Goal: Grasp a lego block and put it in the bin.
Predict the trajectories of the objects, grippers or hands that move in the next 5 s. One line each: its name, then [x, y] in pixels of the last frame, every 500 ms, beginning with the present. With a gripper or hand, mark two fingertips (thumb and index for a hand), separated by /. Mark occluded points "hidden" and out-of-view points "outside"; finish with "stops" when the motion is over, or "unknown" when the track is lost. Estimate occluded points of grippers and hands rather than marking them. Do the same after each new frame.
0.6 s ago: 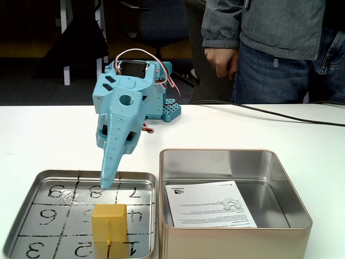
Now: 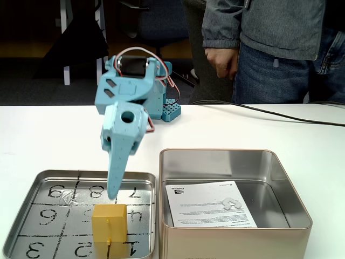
yellow lego block: [109, 223] [109, 223] [109, 223] [110, 223] [110, 223] [110, 222] [98, 198] [186, 129] [215, 180] [203, 199] [202, 207]
light blue robot gripper: [112, 198]/[113, 194] [112, 190]/[114, 184] [112, 183]/[115, 174] [112, 189]/[115, 178] [112, 205]/[115, 192] [111, 221]/[114, 206] [100, 202]/[104, 190] [193, 130]/[184, 123] [222, 184]/[207, 174] [210, 196]/[192, 187] [184, 164]/[168, 160]
human hand: [232, 79]/[223, 76] [232, 79]/[223, 76] [231, 79]/[223, 76] [231, 80]/[222, 77] [230, 80]/[222, 77] [230, 81]/[221, 78] [230, 81]/[222, 78] [230, 81]/[222, 79] outside [230, 81]/[222, 79] [249, 67]/[247, 68]

